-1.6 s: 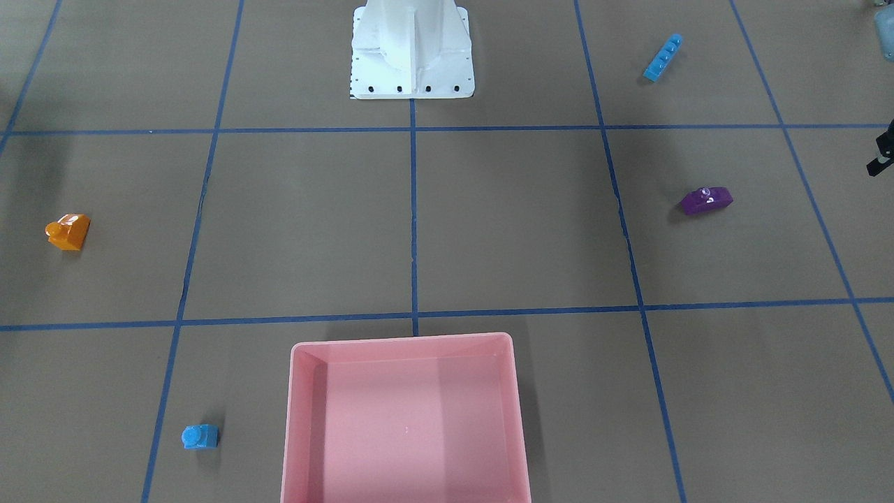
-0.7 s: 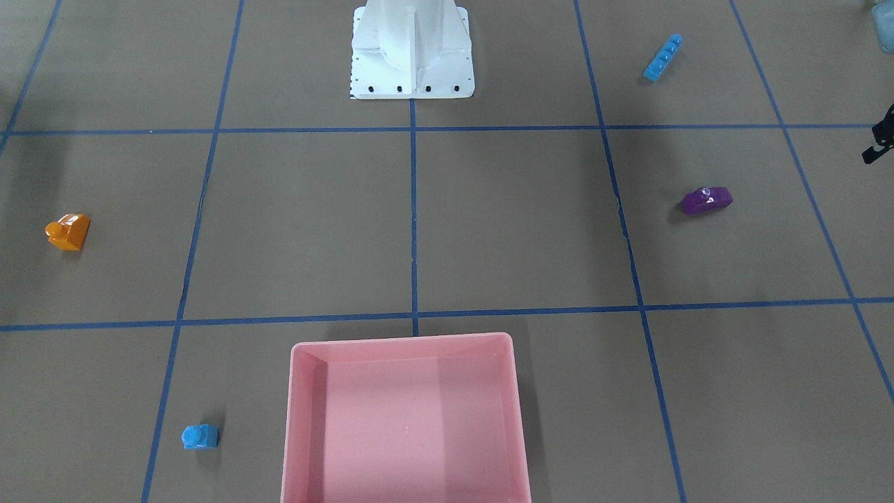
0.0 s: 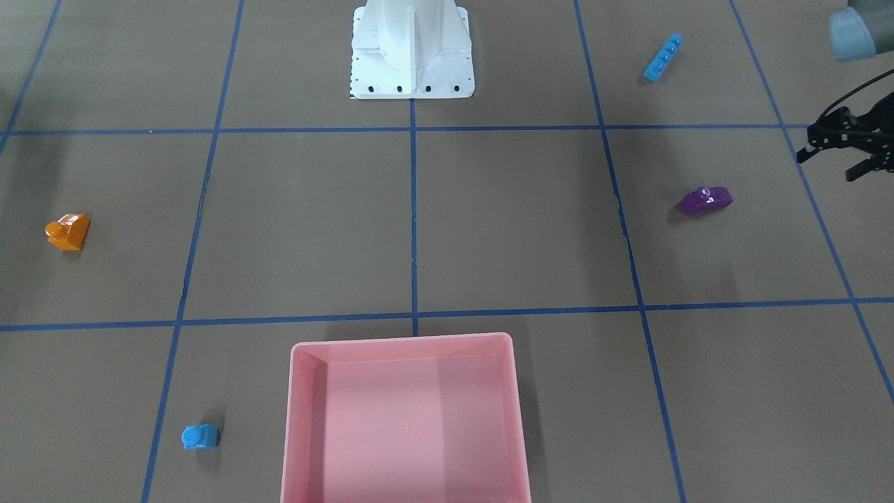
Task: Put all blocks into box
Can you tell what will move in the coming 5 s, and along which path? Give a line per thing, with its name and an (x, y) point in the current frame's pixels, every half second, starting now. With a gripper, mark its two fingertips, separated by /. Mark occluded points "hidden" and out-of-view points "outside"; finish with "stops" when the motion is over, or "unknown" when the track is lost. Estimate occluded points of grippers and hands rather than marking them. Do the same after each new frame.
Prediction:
purple block: (705, 200) (705, 200) (705, 200) (705, 200) (705, 200) (705, 200) (668, 202) (598, 237) (530, 296) (462, 356) (445, 386)
robot's left gripper: (834, 180)/(788, 162) (768, 198)/(728, 172) (741, 208)/(708, 176) (726, 218)/(695, 186) (718, 214)/(688, 182) (713, 214)/(687, 187) (675, 204)/(661, 194) (581, 227)/(562, 221) (474, 303)/(452, 301) (462, 368)/(439, 370) (464, 399)/(440, 403)

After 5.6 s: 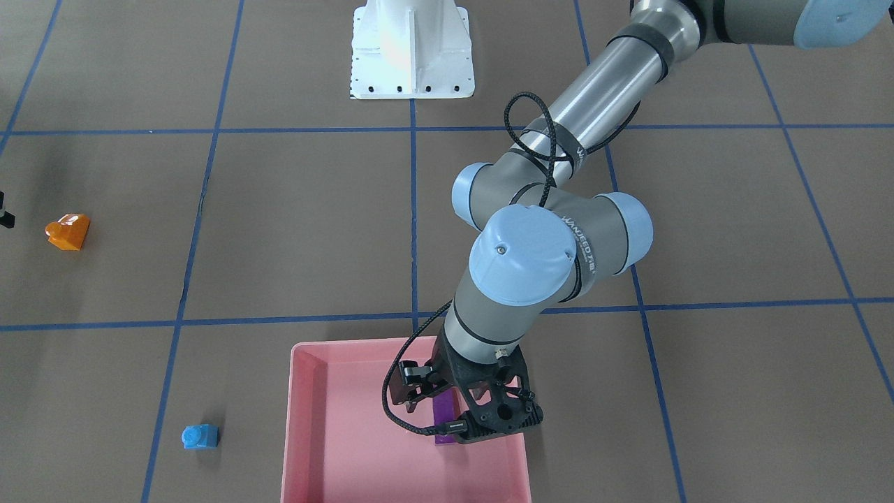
orange block: (67, 232) (67, 232) (67, 228) (68, 223) (68, 217) (154, 276) (246, 341) (297, 370) (354, 394) (368, 399) (374, 400)
robot's left gripper: (473, 394)/(412, 404) (470, 387)/(409, 398) (465, 375)/(402, 386) (478, 342)/(418, 351) (518, 305)/(462, 312) (610, 247)/(561, 246) (697, 192)/(649, 184) (743, 155)/(698, 142) (723, 119)/(681, 104) (696, 99)/(657, 83) (683, 82)/(648, 64)
robot's right gripper: (11, 225)/outside (74, 237)/(21, 246) (92, 247)/(40, 254) (88, 245)/(65, 247) (83, 231)/(64, 233) (134, 272)/(113, 273) (249, 361)/(225, 357) (345, 426)/(323, 419) (383, 420)/(356, 411) (404, 421)/(346, 401) (368, 438)/(308, 418)

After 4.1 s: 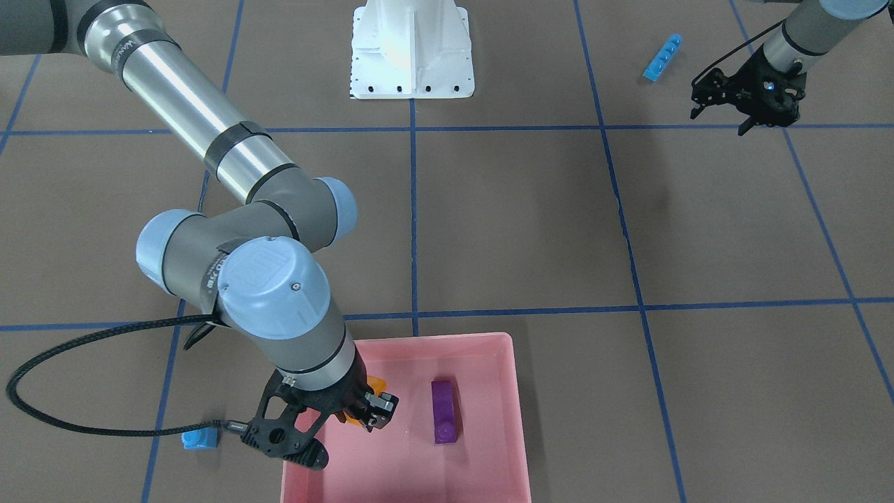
long blue block: (662, 57) (662, 57) (662, 57) (662, 57) (659, 60) (656, 62) (652, 65) (621, 100) (590, 134) (559, 171) (525, 271)
small blue block: (200, 437) (200, 437) (200, 437) (200, 437) (200, 437) (200, 437) (200, 437) (200, 437) (200, 437) (200, 437) (219, 440)
robot's left gripper: (717, 117)/(675, 102) (693, 96)/(655, 79) (683, 79)/(648, 62) (675, 65)/(641, 50) (673, 63)/(646, 52) (665, 64)/(652, 58) (657, 69)/(643, 64) (632, 92)/(618, 86) (605, 123)/(589, 117) (566, 175)/(547, 169) (501, 264)/(478, 260)
robot's right gripper: (388, 419)/(356, 408) (403, 423)/(344, 403) (351, 439)/(292, 420) (252, 436)/(195, 420) (219, 430)/(162, 417) (198, 419)/(142, 409) (198, 415)/(141, 407) (221, 424)/(164, 418) (232, 437)/(177, 432) (227, 436)/(183, 432) (202, 450)/(180, 447)

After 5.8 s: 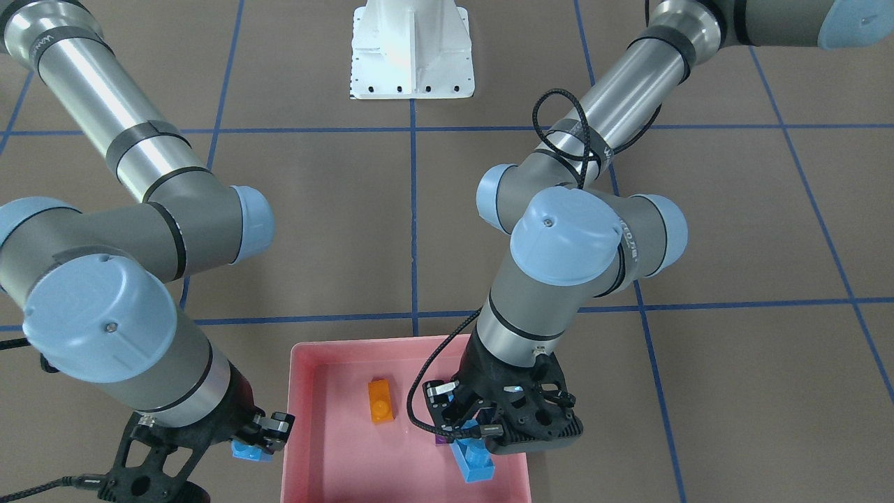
long blue block: (467, 442) (478, 440) (489, 439) stops
small blue block: (250, 446) (290, 432) (330, 422) (345, 432) stops
robot's left gripper: (474, 431)/(450, 433) (521, 451)/(458, 459) (600, 427)/(534, 436) (634, 392)/(575, 398) (664, 338)/(612, 337) (709, 251)/(652, 247) (717, 193)/(658, 193) (715, 186)/(656, 186) (717, 183)/(658, 182) stops
robot's right gripper: (272, 446)/(246, 441) (314, 427)/(290, 422) (348, 422)/(320, 417) (303, 371)/(243, 360) (90, 262)/(35, 259) outside outside outside outside outside outside

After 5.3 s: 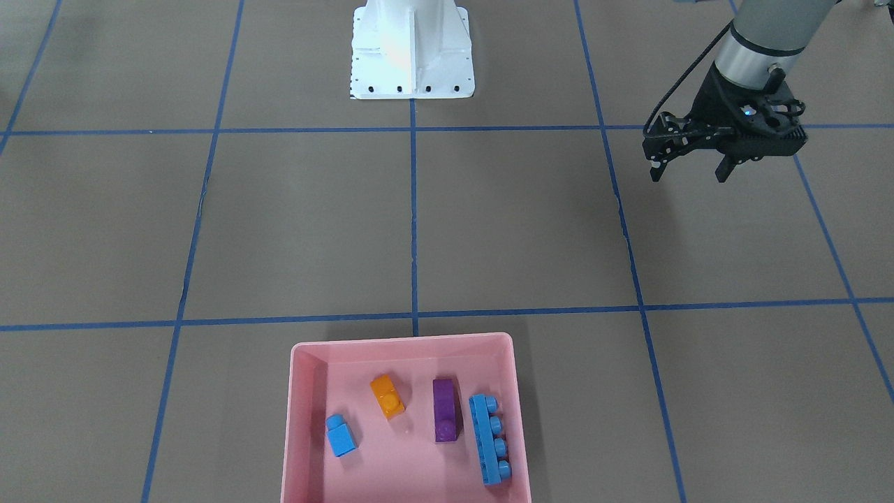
purple block: (444, 411) (444, 411) (444, 411) (444, 411) (444, 411) (448, 410) (454, 410) (460, 410) stops
green block: hidden hidden hidden hidden (374, 405) (380, 406) (389, 406) (398, 406) stops
robot's left gripper: (717, 179)/(657, 178) (717, 180)/(657, 179) (717, 178)/(658, 177) (719, 176)/(660, 176) (723, 156)/(665, 156) (720, 151)/(663, 150) (728, 145)/(672, 139) (810, 164)/(752, 151) outside/(854, 171) outside/(869, 176) outside/(871, 180)
robot's right gripper: outside outside (24, 229)/(10, 228) (174, 325)/(152, 323) (361, 384)/(337, 382) (417, 393)/(378, 390) (299, 312)/(235, 309) (51, 234)/outside outside outside outside

